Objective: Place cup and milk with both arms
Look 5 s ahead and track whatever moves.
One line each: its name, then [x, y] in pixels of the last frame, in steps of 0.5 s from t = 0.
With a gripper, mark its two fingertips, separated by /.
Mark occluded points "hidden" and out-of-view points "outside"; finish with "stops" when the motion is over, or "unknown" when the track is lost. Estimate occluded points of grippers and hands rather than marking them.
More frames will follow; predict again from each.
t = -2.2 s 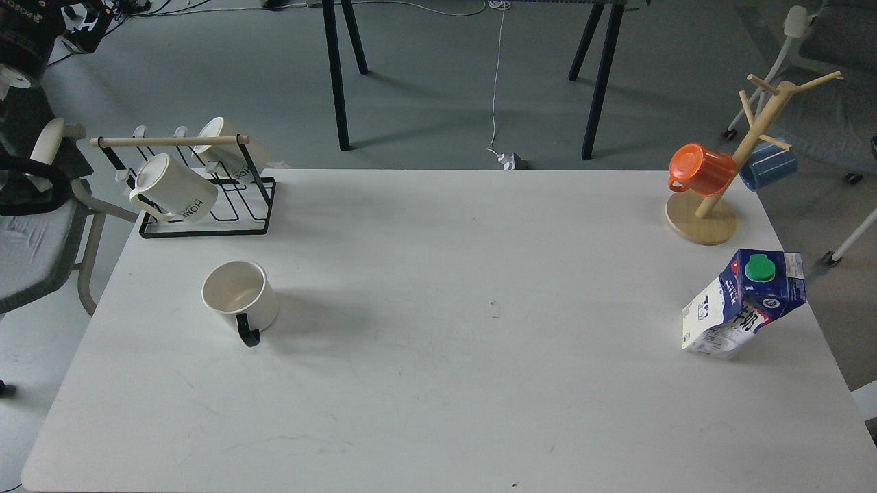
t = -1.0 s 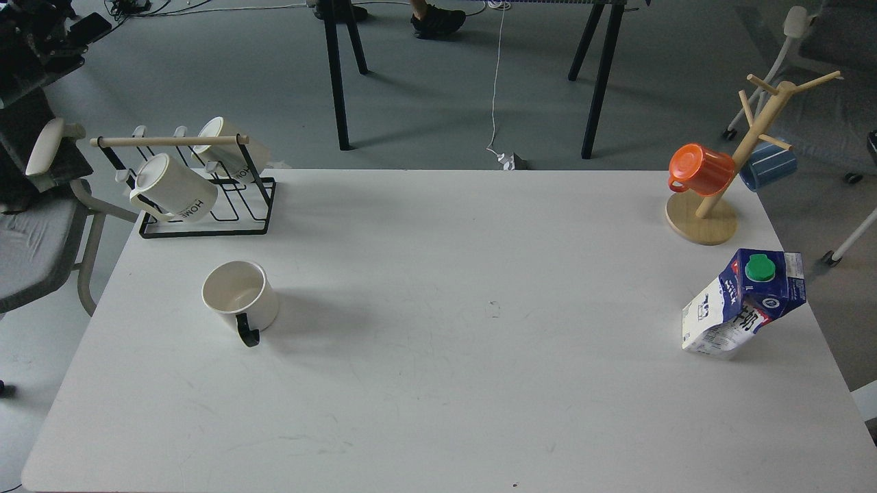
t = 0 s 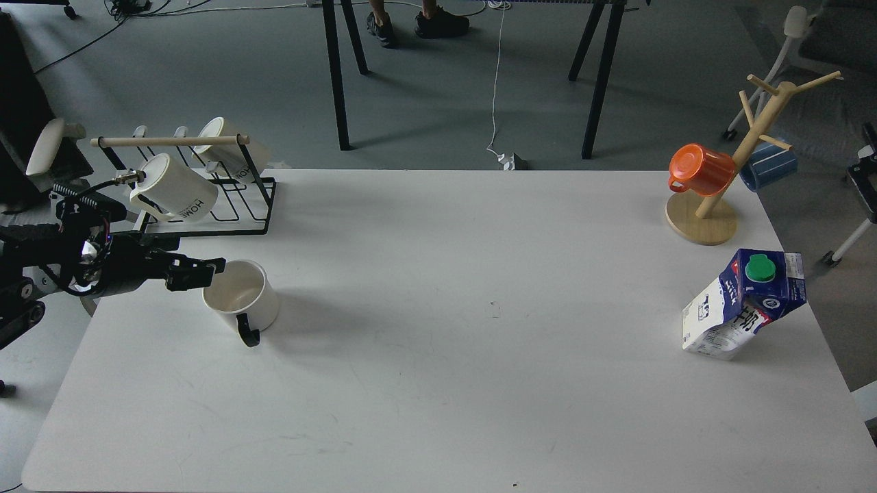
white mug with black handle: [241, 299] [241, 299] [241, 299] [261, 296] [364, 290] [458, 310] [474, 329] stops
left gripper: [225, 264]/[211, 275] [245, 285]/[227, 296] [247, 283]/[230, 297] [260, 274]/[240, 291] [355, 266]/[333, 282] [451, 283]/[428, 298] [468, 301]/[446, 316] [473, 296]/[452, 304] [470, 227]/[446, 238] [382, 120]/[381, 162] [307, 80]/[328, 138]
right gripper: [866, 125]/[850, 170] [865, 130]/[847, 175] [863, 136]/[846, 179] [861, 140]/[846, 181] [861, 141]/[846, 182] [859, 142]/[843, 184] [855, 145]/[840, 187] [854, 147]/[839, 189] outside outside outside

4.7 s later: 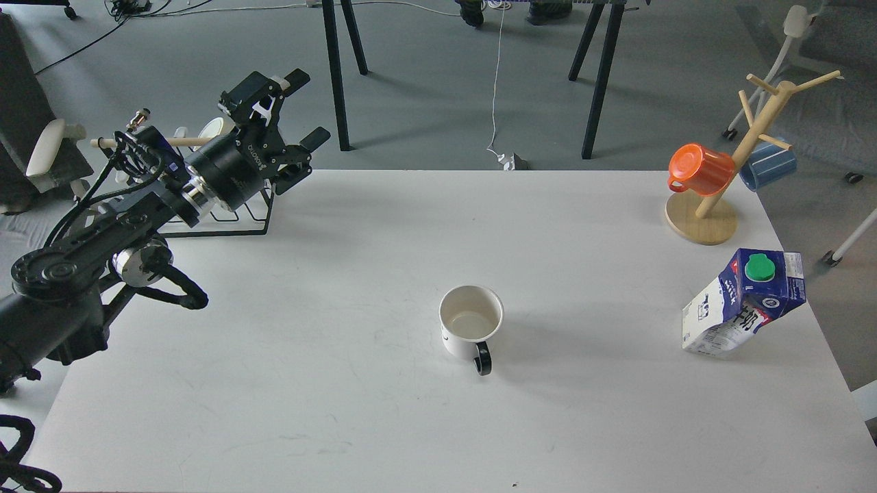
blue and white milk carton: [740, 303] [740, 303] [739, 302] [731, 298] [723, 294] [698, 280] [623, 264] [573, 271] [564, 289] [555, 293] [556, 293]
left gripper: [306, 75]/[327, 134] [308, 85]/[328, 142] [311, 98]/[330, 152] [310, 108]/[330, 161] [310, 118]/[329, 170] [310, 126]/[328, 180] [305, 129]/[322, 182] [303, 131]/[321, 183] [304, 134]/[322, 187] stops
right gripper: outside outside [730, 329]/[803, 331] [723, 316]/[783, 319] [715, 303]/[763, 308] [690, 286]/[731, 289] [616, 279]/[656, 277] [567, 290]/[605, 285] [557, 306]/[594, 299] [543, 310]/[584, 303] [540, 315]/[602, 308]

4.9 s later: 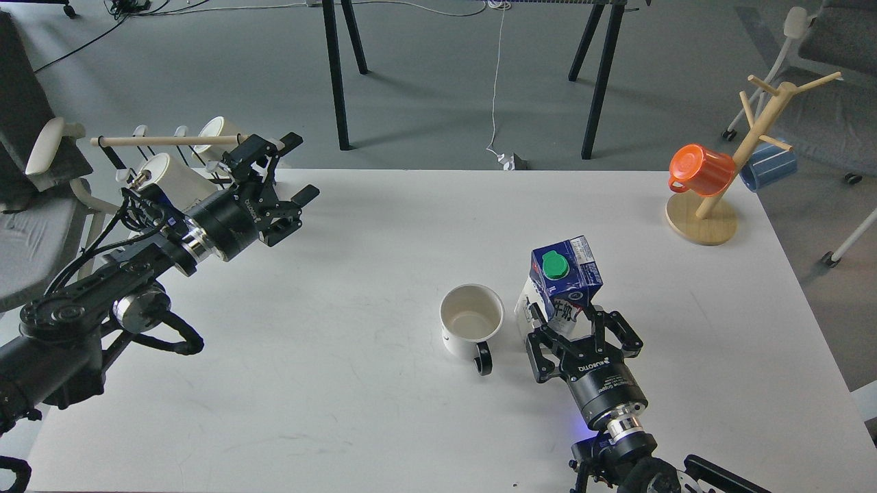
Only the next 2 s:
left gripper: [302, 137]/[318, 190] [300, 138]/[317, 191] [299, 139]/[317, 192] [277, 128]/[298, 182] [222, 101]/[250, 157]
right gripper: [532, 308]/[593, 304] [577, 344]/[640, 327] [623, 381]/[687, 351] [720, 307]/[773, 290] [799, 156]/[810, 182]

